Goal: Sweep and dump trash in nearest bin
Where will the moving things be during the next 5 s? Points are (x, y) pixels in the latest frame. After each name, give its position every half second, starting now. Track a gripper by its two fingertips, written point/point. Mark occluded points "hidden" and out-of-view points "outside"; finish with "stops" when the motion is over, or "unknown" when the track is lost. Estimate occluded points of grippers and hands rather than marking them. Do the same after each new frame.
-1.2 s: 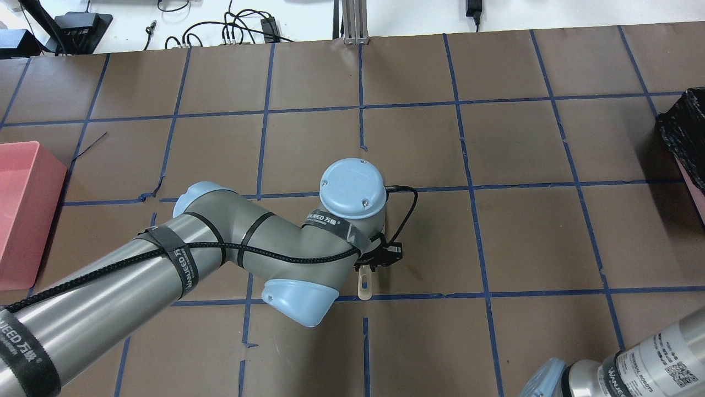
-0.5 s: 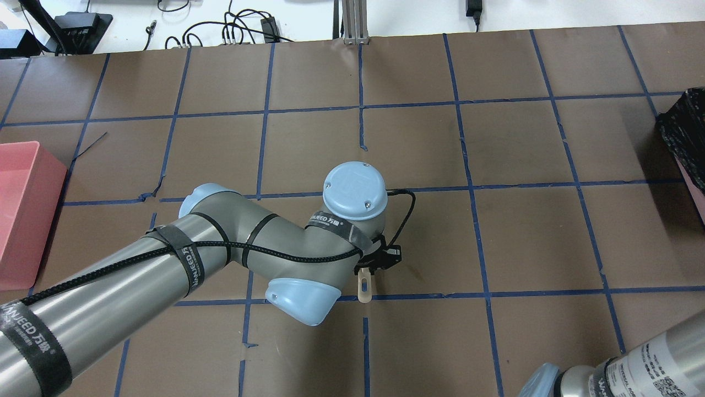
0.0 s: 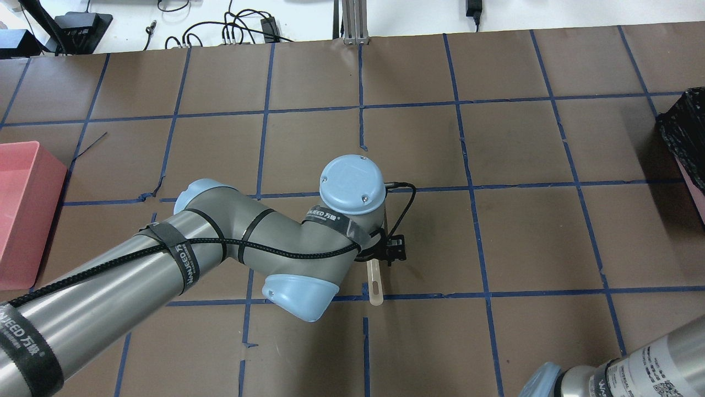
white plastic dustpan: hidden hidden (657, 78) (621, 74) (566, 64) (529, 54) (458, 59) (397, 78) (366, 102) (360, 115) (357, 121)
robot's left gripper: (344, 262)/(385, 262) (315, 225)/(363, 224) (219, 162)/(274, 163) (156, 139)/(216, 141) (134, 136)/(195, 136) (125, 135)/(186, 135) stops
robot's right gripper: outside outside outside (691, 105)/(704, 94) (613, 99)/(628, 91) (564, 89)/(580, 84) (482, 94)/(498, 90) (407, 113)/(422, 110) (375, 139)/(389, 137) (362, 152)/(376, 151) (356, 156)/(370, 155)

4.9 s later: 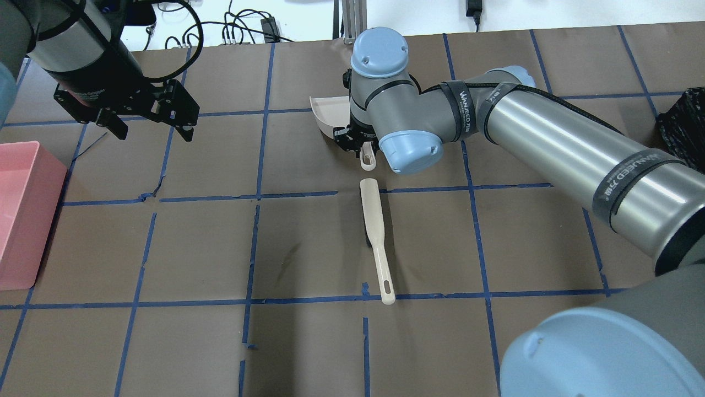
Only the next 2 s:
white hand brush with dark bristles: (376, 236) (376, 236) (376, 236) (378, 236) (405, 236)
robot's right gripper: (356, 156)/(370, 155) (348, 158)/(377, 156) (364, 137)/(406, 137) (436, 130)/(491, 132) (476, 141)/(539, 141)

